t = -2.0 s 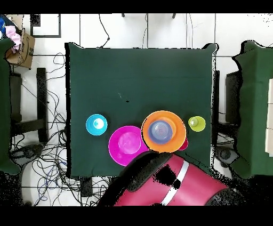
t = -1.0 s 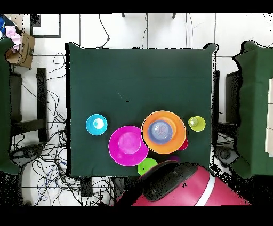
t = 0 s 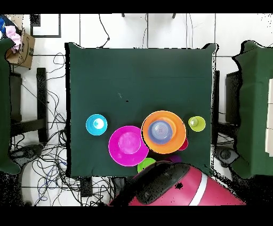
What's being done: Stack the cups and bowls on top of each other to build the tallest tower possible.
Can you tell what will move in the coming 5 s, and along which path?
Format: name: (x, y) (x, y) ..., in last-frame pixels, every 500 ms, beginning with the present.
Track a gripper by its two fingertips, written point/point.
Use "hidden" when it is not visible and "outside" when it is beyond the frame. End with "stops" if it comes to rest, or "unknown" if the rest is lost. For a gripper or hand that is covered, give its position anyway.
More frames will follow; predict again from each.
orange bowl: (164, 132) (164, 132) (164, 132) (164, 131) (164, 130) (164, 125) (163, 121) (163, 118) (163, 116) (163, 113) (163, 110)
translucent blue cup: (161, 132) (161, 132) (161, 132) (161, 132) (160, 131) (160, 126) (160, 121) (159, 119) (159, 116) (159, 113) (160, 110)
crimson cup: (180, 143) (180, 143) (180, 143) (180, 143) (180, 143) (180, 141) (180, 138) (180, 136) (181, 135) (182, 132) (183, 130)
gripper: (160, 160)/(167, 161) (160, 160)/(168, 160) (161, 159)/(168, 160) (161, 158)/(168, 159) (162, 156)/(169, 156) (161, 151)/(169, 151) (158, 143)/(166, 144) (158, 142)/(165, 142) (157, 139)/(165, 139) (158, 136)/(166, 136) (159, 133)/(167, 133)

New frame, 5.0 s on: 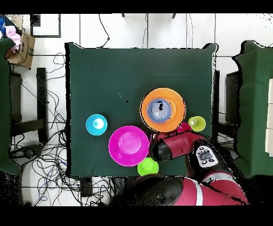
orange bowl: (163, 110) (163, 107) (164, 102) (164, 100) (154, 97) (143, 85) (149, 83) (151, 82) stops
translucent blue cup: (160, 110) (160, 107) (161, 103) (160, 101) (152, 99) (143, 84) (147, 84) (150, 83) stops
lime green bowl: hidden hidden hidden hidden hidden (149, 94) (153, 92) (155, 91) stops
small blue bowl: hidden hidden hidden hidden (159, 107) (155, 102) (158, 101) (159, 99) stops
purple cup: hidden hidden hidden hidden (165, 124) (166, 125) (166, 125) (166, 126) (167, 126) (169, 132) (171, 150)
gripper: (159, 133)/(167, 133) (159, 128)/(167, 128) (159, 123)/(167, 123) (159, 120)/(167, 120) (156, 123)/(164, 123) (156, 123)/(164, 123) (157, 123)/(164, 123) (157, 123)/(164, 123) (158, 124)/(166, 124) (160, 127)/(167, 128) (160, 161)/(168, 163)

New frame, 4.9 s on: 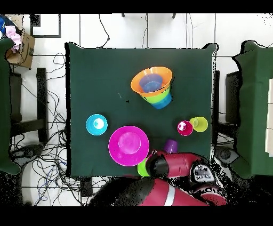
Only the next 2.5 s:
purple cup: (171, 148) (174, 155) (184, 157) (194, 158) (198, 158) (197, 158)
magenta bowl: (129, 146) (129, 146) (129, 146) (127, 144) (125, 142) (124, 141)
gripper: (161, 153)/(168, 155) (158, 183)/(166, 186) (157, 182)/(165, 186) (148, 164)/(156, 166) (144, 152)/(151, 154) (145, 150)/(153, 151)

